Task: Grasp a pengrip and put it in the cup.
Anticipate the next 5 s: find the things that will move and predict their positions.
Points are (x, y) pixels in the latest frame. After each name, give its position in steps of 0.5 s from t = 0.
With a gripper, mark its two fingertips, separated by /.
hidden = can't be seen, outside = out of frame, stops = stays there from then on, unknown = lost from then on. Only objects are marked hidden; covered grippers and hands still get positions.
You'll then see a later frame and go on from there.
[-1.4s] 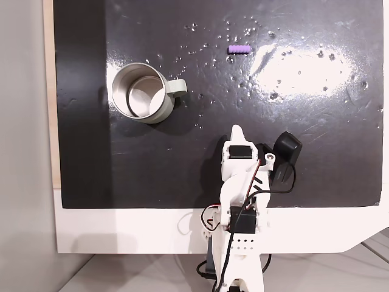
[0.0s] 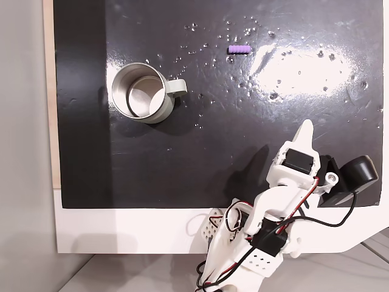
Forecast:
gripper: (308, 125)/(308, 125) (309, 85)/(309, 85) (282, 62)/(284, 58) (275, 63)/(279, 56) (264, 62)/(267, 55) (244, 46)/(249, 29) (239, 53)/(245, 35) (240, 53)/(240, 53) (250, 55)/(250, 54) (177, 62)/(177, 62) (131, 91)/(131, 90)

